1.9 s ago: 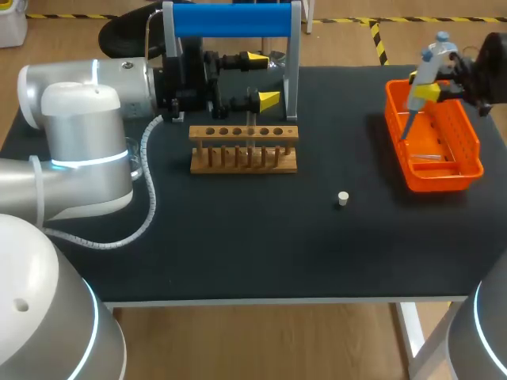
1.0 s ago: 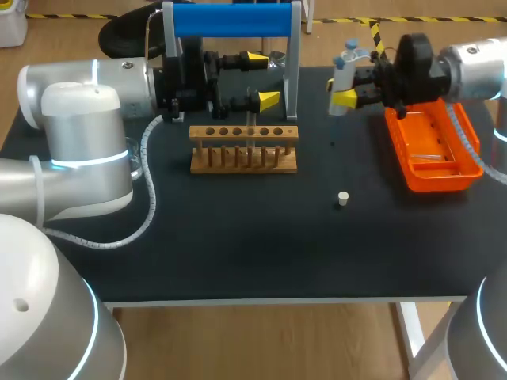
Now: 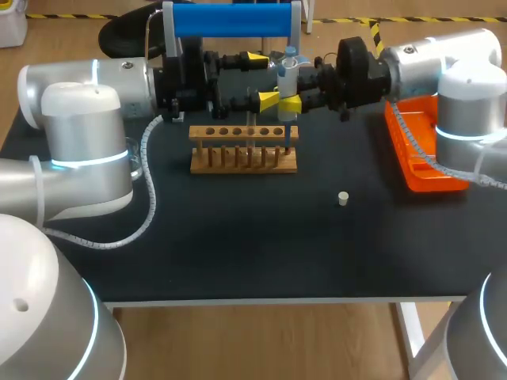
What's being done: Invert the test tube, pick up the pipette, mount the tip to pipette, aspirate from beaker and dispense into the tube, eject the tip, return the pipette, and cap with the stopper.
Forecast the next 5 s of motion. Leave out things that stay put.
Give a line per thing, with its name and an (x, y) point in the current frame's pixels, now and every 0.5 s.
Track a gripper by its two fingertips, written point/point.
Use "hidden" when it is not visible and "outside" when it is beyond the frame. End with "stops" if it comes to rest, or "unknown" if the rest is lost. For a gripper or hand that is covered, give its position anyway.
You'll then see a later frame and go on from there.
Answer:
grey and blue pipette: (288, 94) (278, 93) (271, 92) (269, 92) (269, 92) (269, 92) (269, 92) (269, 92) (269, 92) (268, 92) (264, 91)
robot's left gripper: (270, 63)/(279, 93) (270, 63)/(279, 93) (270, 63)/(279, 93) (271, 67)/(278, 87) (272, 72)/(275, 81) stops
robot's right gripper: (275, 104)/(272, 95) (261, 106)/(258, 98) (257, 100)/(255, 92) (256, 101)/(253, 92) (255, 101)/(253, 92) (260, 108)/(253, 85) (308, 104)/(304, 76) (306, 70)/(311, 45) (281, 49)/(292, 25) (270, 43)/(281, 20) (269, 46)/(280, 23)

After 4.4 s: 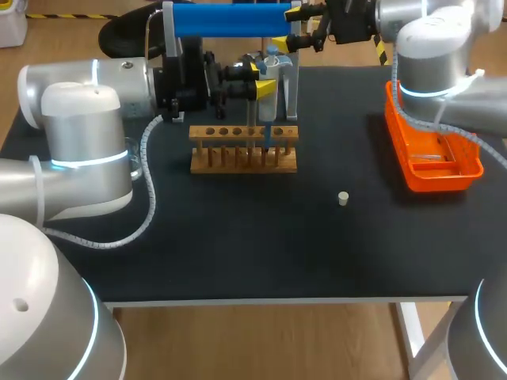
grey and blue pipette: (269, 92) (265, 91) (262, 90) (258, 89) (220, 77) (197, 63) (198, 54) (199, 52) (198, 50) stops
robot's left gripper: (273, 73)/(275, 81) (273, 73)/(275, 81) (273, 73)/(275, 81) (262, 71)/(265, 78) (213, 59)/(219, 66) (197, 45)/(204, 50) (196, 34)/(205, 38) (195, 30)/(204, 33) (193, 27)/(203, 29) (190, 21)/(201, 22) (188, 20)/(199, 20)

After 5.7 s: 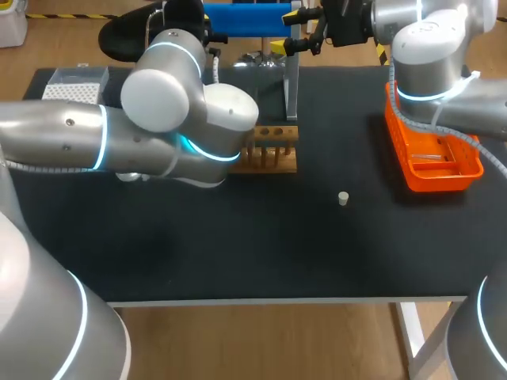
robot's left gripper: (192, 17)/(202, 18) (192, 16)/(202, 16) (191, 14)/(201, 15) (191, 14)/(201, 15) (192, 14)/(202, 15) (192, 16)/(202, 16) (192, 20)/(202, 20) (189, 21)/(207, 22) (179, 11)/(216, 14) (186, 5)/(225, 14) (197, 29)/(232, 47)

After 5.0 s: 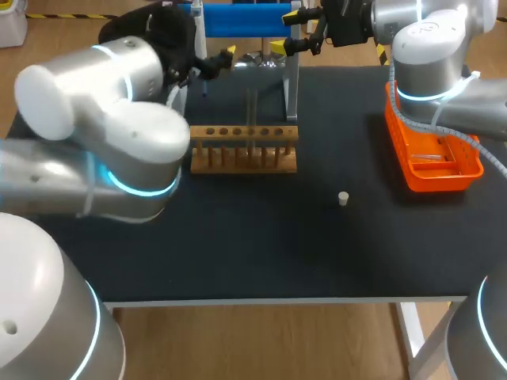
robot's left gripper: (197, 29)/(232, 47) (213, 58)/(236, 85) (231, 71)/(241, 100) (249, 82)/(258, 109) (261, 90)/(269, 116) (265, 93)/(272, 119) stops
robot's right gripper: (269, 46)/(280, 23) (269, 46)/(280, 23) (269, 46)/(280, 23) (269, 46)/(280, 23) (269, 46)/(280, 23) (269, 46)/(280, 23) (269, 46)/(280, 23) (269, 46)/(280, 23) (269, 46)/(280, 23) (273, 49)/(285, 26) (309, 76)/(324, 51)

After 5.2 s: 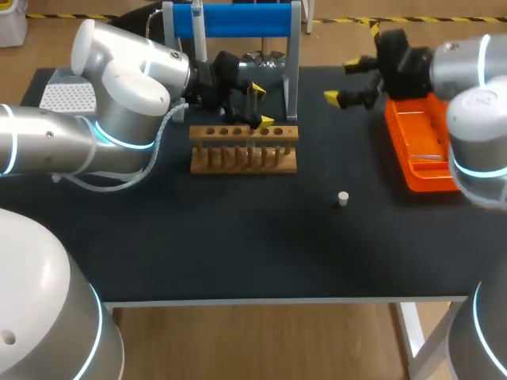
robot's right gripper: (325, 96)/(341, 72) (351, 156)/(368, 130) (345, 187)/(362, 161) (338, 203)/(356, 178) (335, 208)/(351, 186) (337, 206)/(350, 190) (335, 204)/(347, 190) (334, 202)/(344, 191) (334, 202)/(343, 192) (335, 201)/(343, 192) (337, 199)/(341, 194)

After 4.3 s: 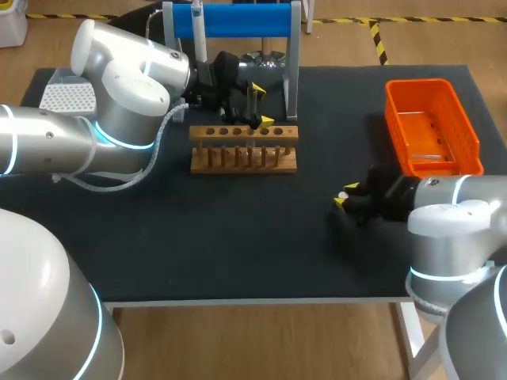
small white stopper: (343, 198) (341, 193) (339, 188) (333, 168) (319, 126) (305, 85) (287, 75) (271, 75) (262, 77) (255, 79) (253, 82)
robot's right gripper: (334, 201)/(343, 192) (337, 199)/(341, 194) (337, 199)/(341, 194) (332, 170)/(335, 165) (325, 115)/(328, 110) (302, 83)/(304, 77) (281, 77)/(282, 72) (266, 77)/(266, 72) (254, 80)/(254, 75) (250, 81)/(250, 77) (249, 84)/(248, 79)

